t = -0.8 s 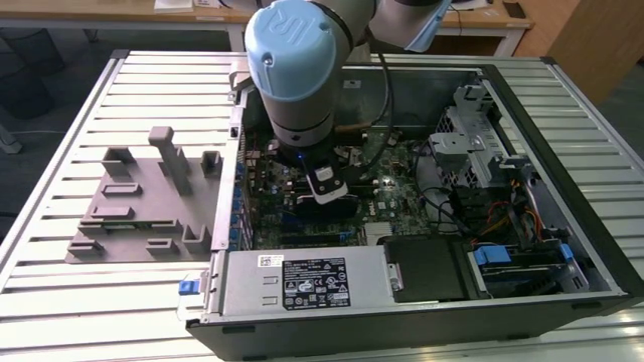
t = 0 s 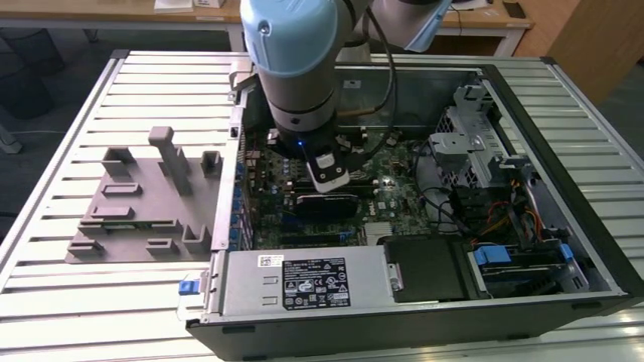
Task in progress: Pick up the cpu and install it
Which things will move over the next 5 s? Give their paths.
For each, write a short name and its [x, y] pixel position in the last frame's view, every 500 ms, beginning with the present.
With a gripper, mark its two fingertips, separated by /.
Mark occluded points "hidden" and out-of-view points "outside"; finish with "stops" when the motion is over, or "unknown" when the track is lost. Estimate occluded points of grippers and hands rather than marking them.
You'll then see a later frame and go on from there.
gripper: [313, 170]/[312, 170] [315, 174]/[314, 174] [321, 175]/[320, 175] [328, 173]/[328, 173] [332, 169]/[332, 169] [336, 168]/[336, 168] stops

